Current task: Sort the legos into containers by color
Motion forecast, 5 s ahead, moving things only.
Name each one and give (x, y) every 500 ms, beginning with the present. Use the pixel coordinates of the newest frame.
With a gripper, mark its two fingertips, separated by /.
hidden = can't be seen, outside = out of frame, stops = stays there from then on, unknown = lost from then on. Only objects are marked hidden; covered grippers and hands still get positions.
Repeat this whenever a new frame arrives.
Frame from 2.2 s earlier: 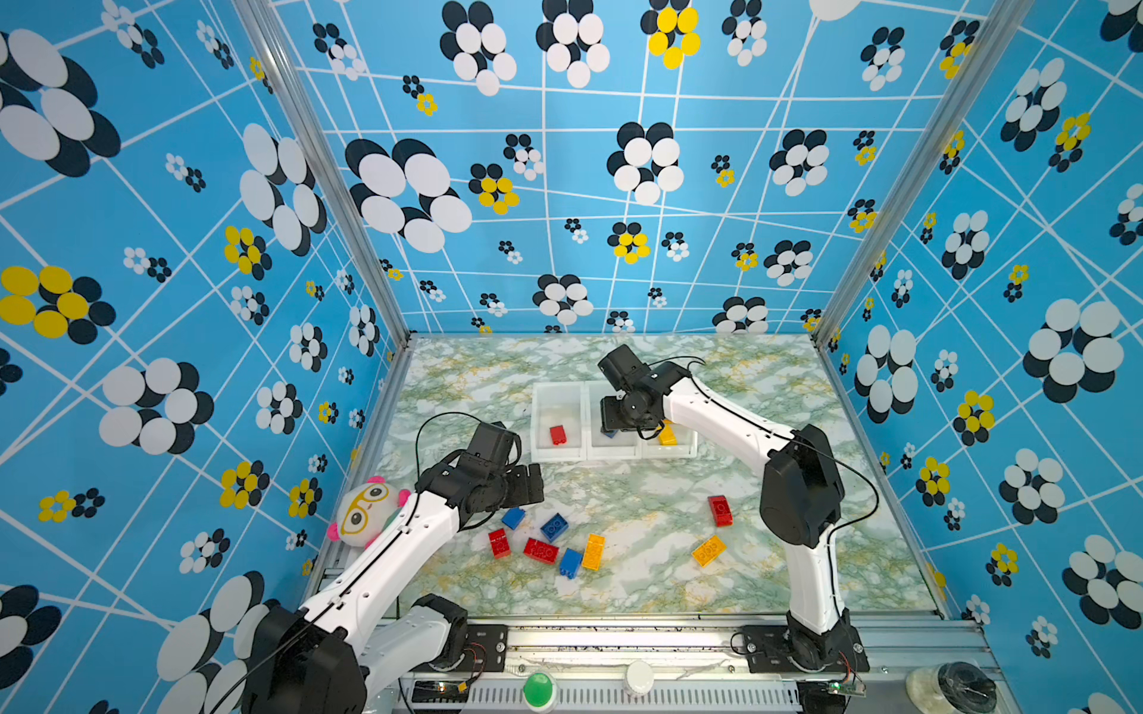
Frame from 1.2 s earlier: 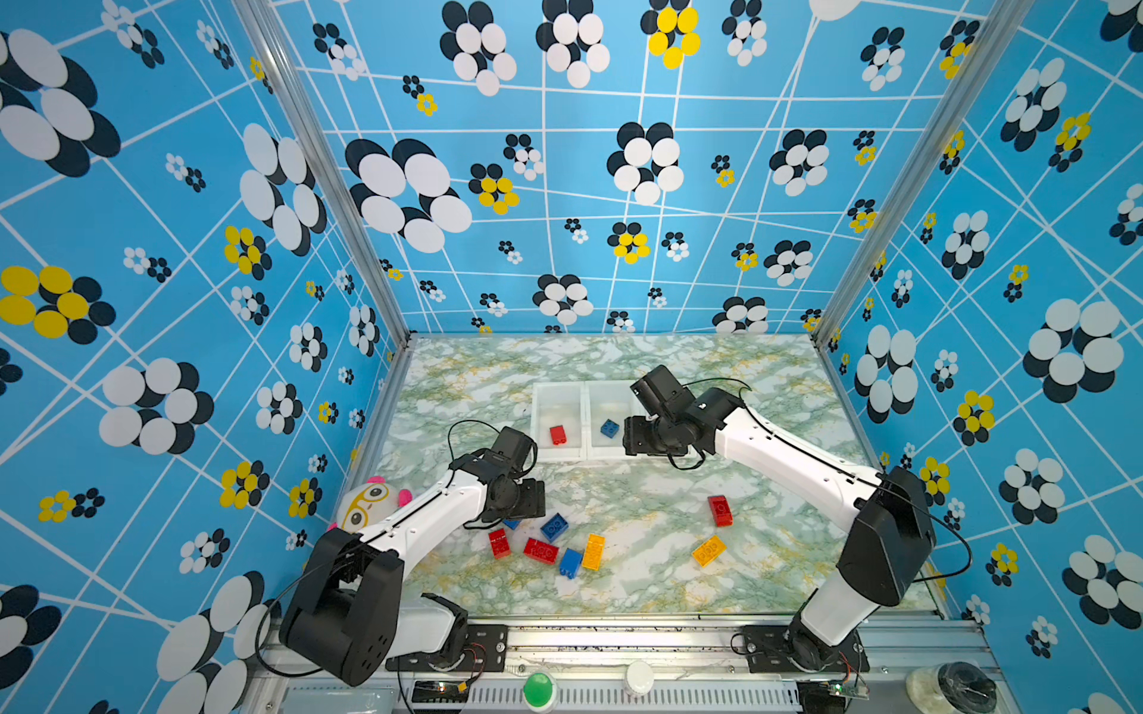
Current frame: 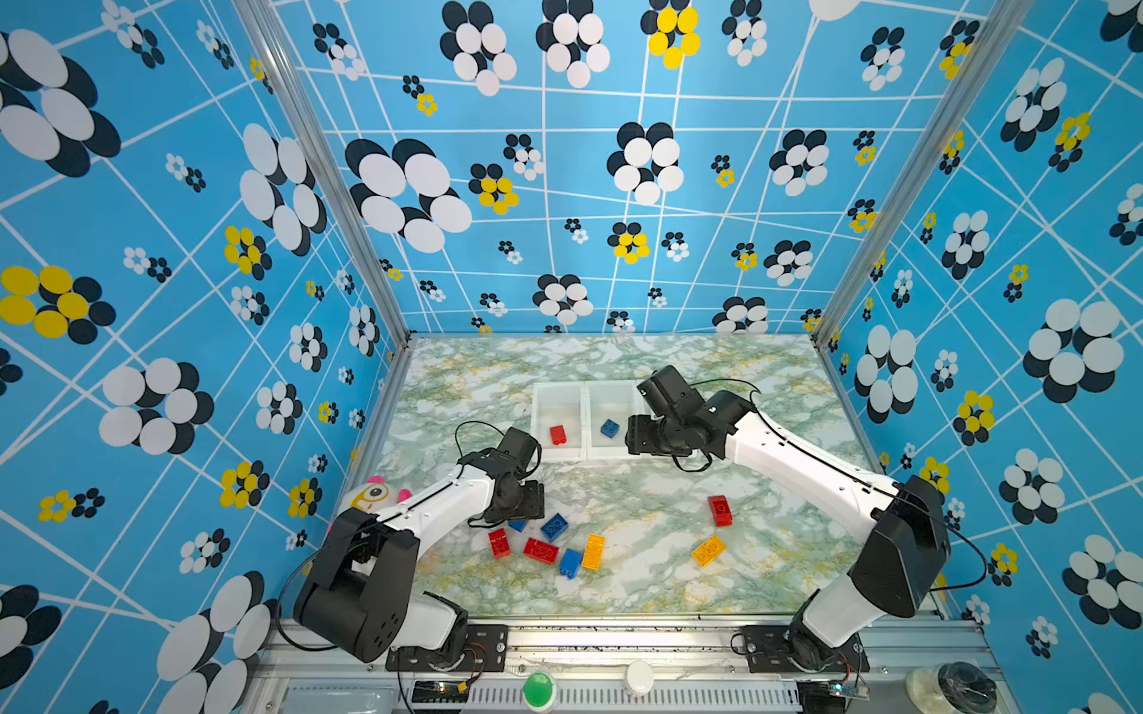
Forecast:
small blue lego brick: (518, 521) (520, 524) (522, 523) (523, 519) hidden (609, 429) stops
robot's left gripper: (509, 514)/(541, 511) (517, 519)/(541, 517) (521, 522)/(536, 521) (535, 501)/(549, 500) (579, 445)/(593, 445) (607, 414)/(621, 416) (604, 419)/(623, 421) (602, 414)/(629, 417) (590, 421)/(625, 421) (575, 440)/(612, 438) (559, 449)/(597, 445)
robot's right gripper: (627, 440)/(657, 442) (629, 444)/(659, 446) (630, 444)/(660, 446) (635, 449)/(667, 452) (646, 461)/(683, 465) (665, 457)/(702, 464) (670, 459)/(707, 467) (675, 461)/(712, 470) (699, 474)/(738, 483) (705, 493)/(741, 500) (709, 507)/(736, 512)

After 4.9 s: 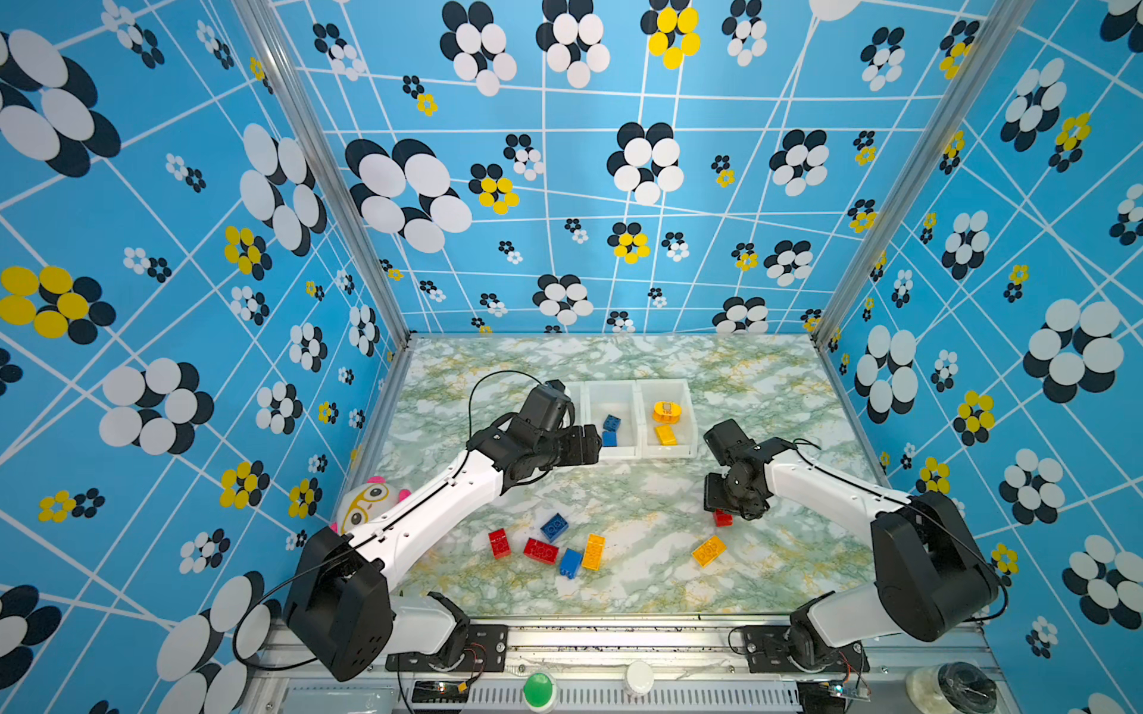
long red lego brick: (720, 511) (721, 512) (714, 506) (677, 479) (612, 442) hidden (568, 421) stops
robot's left gripper: (563, 447)/(601, 443) (548, 454)/(587, 448) (540, 457)/(579, 449) (524, 468)/(563, 457) (516, 478)/(556, 466) (515, 484)/(553, 472) (513, 484)/(553, 472) (513, 484)/(553, 472) (512, 492)/(552, 481) (494, 509)/(537, 499) (481, 526)/(520, 514)
robot's right gripper: (709, 505)/(737, 509) (710, 510)/(732, 513) (713, 507)/(727, 510) (670, 476)/(684, 477) (601, 439)/(615, 438) (562, 411)/(575, 410) (555, 417)/(567, 415) (556, 417)/(576, 413) (551, 410)/(578, 405) (562, 418)/(592, 412) (598, 457)/(631, 452)

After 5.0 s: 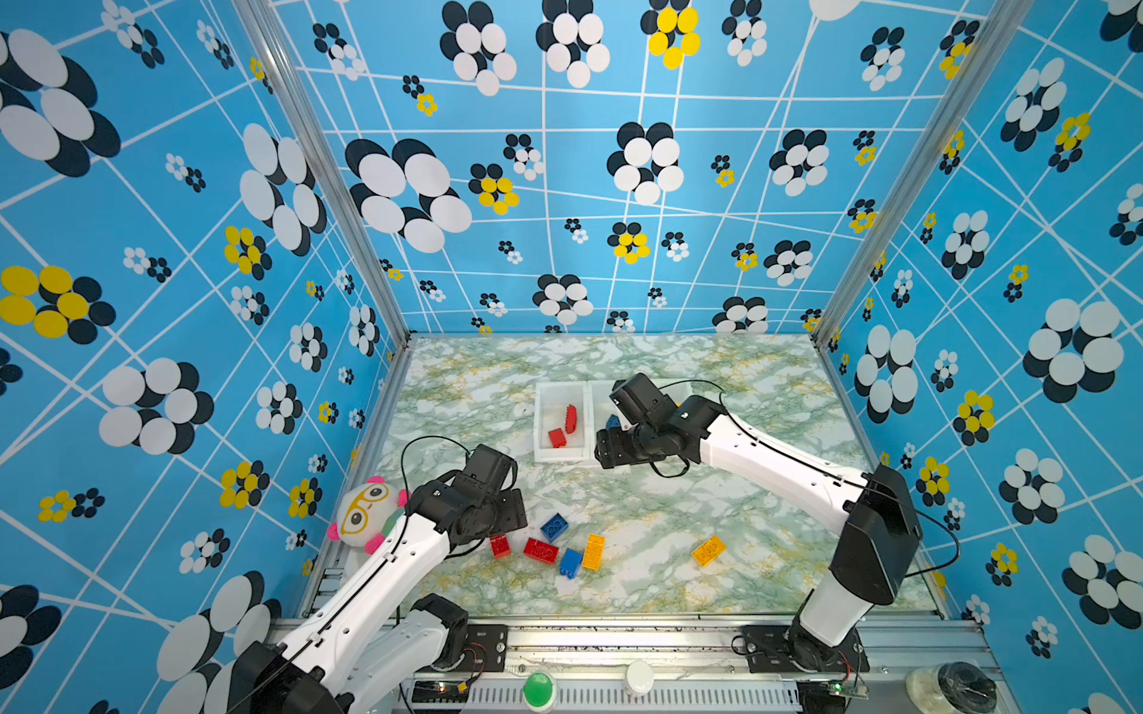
small red lego brick: (500, 543) (500, 543) (500, 543) (501, 540) (505, 523) hidden hidden hidden hidden (559, 416) (557, 414)
robot's left gripper: (482, 525)/(520, 513) (481, 546)/(514, 534) (490, 547)/(515, 538) (496, 542)/(511, 536) (504, 509)/(519, 504) (522, 465)/(537, 461) (546, 424)/(560, 422) (561, 405)/(575, 405) (554, 407)/(568, 407) (549, 409)/(573, 409) (546, 410)/(579, 406)
robot's right gripper: (596, 454)/(629, 450) (606, 461)/(640, 457) (609, 462)/(643, 459) (613, 463)/(647, 461) (628, 471)/(666, 473) (641, 474)/(679, 479) (647, 472)/(685, 478) (652, 471)/(690, 478) (655, 472)/(694, 479) (657, 472)/(695, 480) (667, 481)/(706, 492)

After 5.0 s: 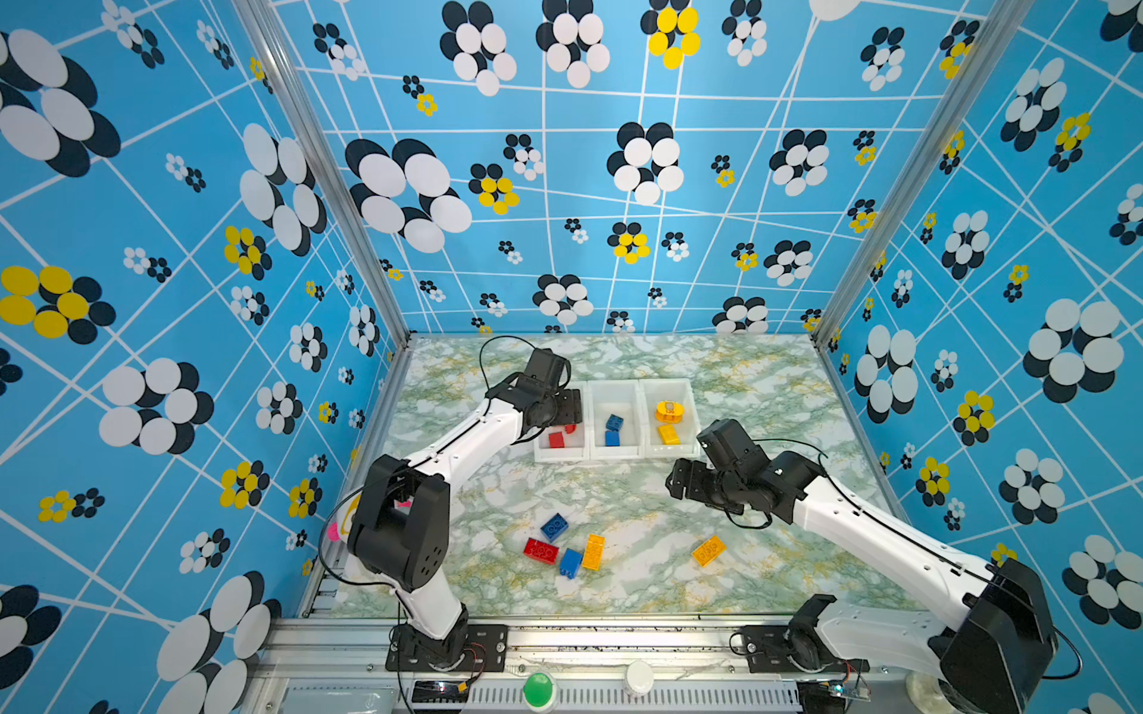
yellow lego brick: (709, 550) (709, 550) (709, 550) (709, 550) (709, 550) (710, 552) (706, 530) (695, 473) (673, 432) stops
robot's left gripper: (546, 411)/(579, 408) (542, 425)/(577, 419) (542, 434)/(579, 427) (541, 436)/(578, 429) (540, 438)/(578, 430) (539, 438)/(578, 430) (538, 440)/(576, 432) (535, 442)/(574, 434) stops
robot's right gripper: (668, 483)/(708, 494) (683, 509)/(723, 526) (693, 528)/(727, 548) (694, 539)/(726, 558) (694, 541)/(720, 556) (698, 545)/(715, 555) (698, 530)/(713, 536) (686, 463)/(702, 465) (671, 426)/(685, 425) stops

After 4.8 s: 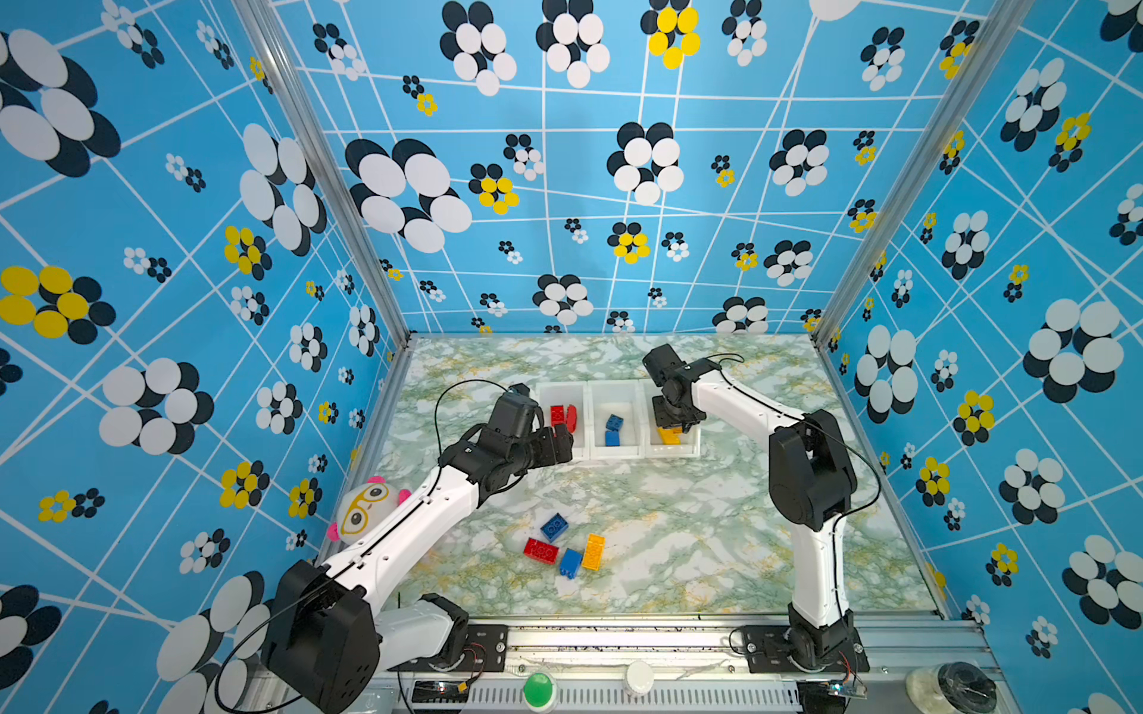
robot's left gripper: (533, 447)/(572, 439) (532, 447)/(571, 438) (531, 452)/(572, 444) (536, 480)/(575, 479) (536, 515)/(572, 520) (541, 523)/(575, 529) (550, 528)/(576, 533) (551, 531)/(569, 535) (551, 531)/(566, 534) (569, 492)/(584, 495) (598, 447)/(613, 450)
robot's right gripper: (670, 420)/(684, 417) (667, 420)/(688, 416) (664, 415)/(690, 412) (665, 437)/(694, 435) (669, 448)/(699, 448) (671, 448)/(701, 448) (671, 448)/(701, 448) (673, 452)/(705, 453) (676, 464)/(713, 468) stops

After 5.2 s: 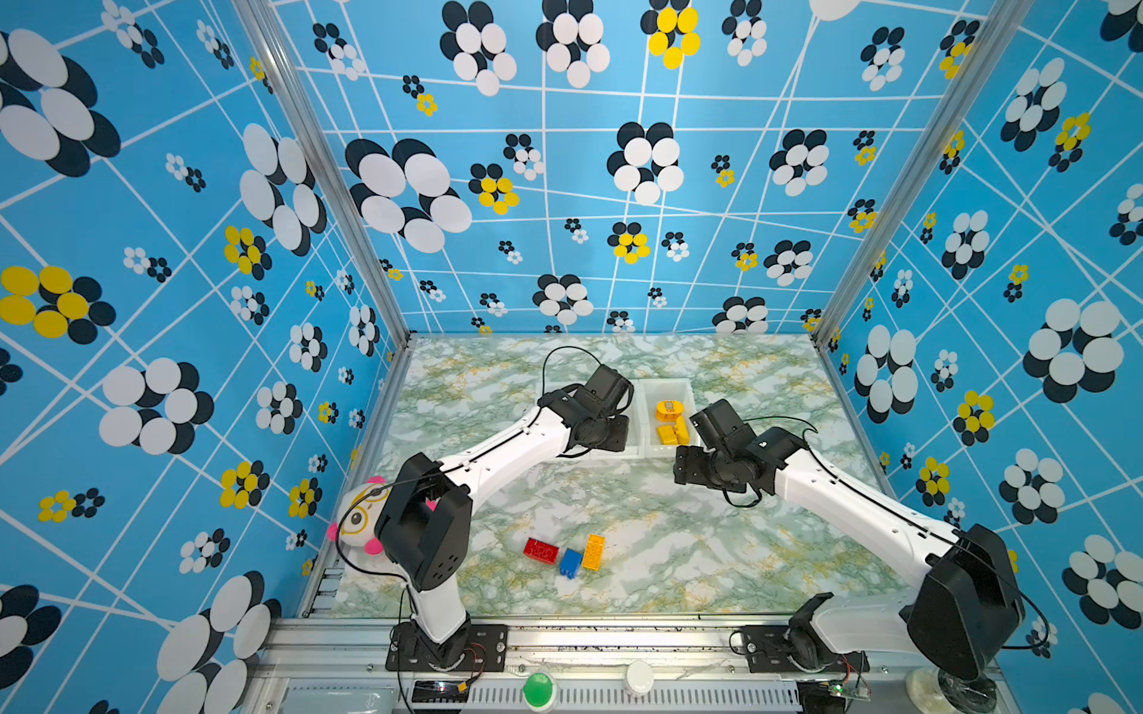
robot's left gripper: (606, 435)/(621, 437) (604, 417)/(617, 418) (595, 412)/(621, 415) (598, 410)/(626, 412) (590, 433)/(620, 435) (561, 471)/(596, 468) (533, 510)/(572, 497) (525, 551)/(564, 525) (531, 562)/(563, 532) (537, 564)/(563, 537) (543, 559)/(558, 544)

